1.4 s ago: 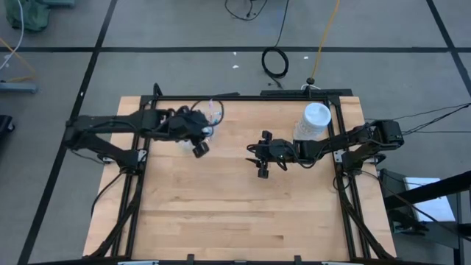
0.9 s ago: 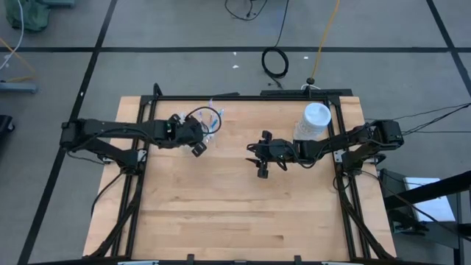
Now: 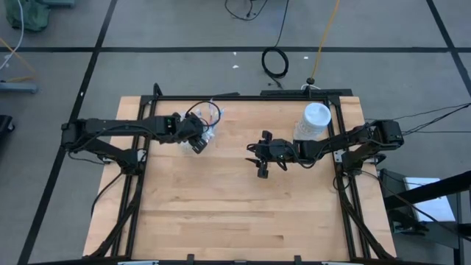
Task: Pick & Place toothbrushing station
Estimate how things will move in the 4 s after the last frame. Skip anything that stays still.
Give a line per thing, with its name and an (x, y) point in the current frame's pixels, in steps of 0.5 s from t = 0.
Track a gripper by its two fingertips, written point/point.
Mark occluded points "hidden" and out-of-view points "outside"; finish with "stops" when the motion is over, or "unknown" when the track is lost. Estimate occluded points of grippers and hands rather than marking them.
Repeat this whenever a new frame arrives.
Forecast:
robot's left gripper: (194, 128)/(200, 134) (189, 124)/(190, 126) (176, 129)/(176, 129) (181, 143)/(181, 143) (182, 154)/(182, 154) (186, 158)/(186, 159) stops
robot's right gripper: (245, 158)/(246, 149) (253, 159)/(253, 154) (276, 160)/(276, 160) (298, 159)/(298, 159) (298, 167)/(298, 167) stops

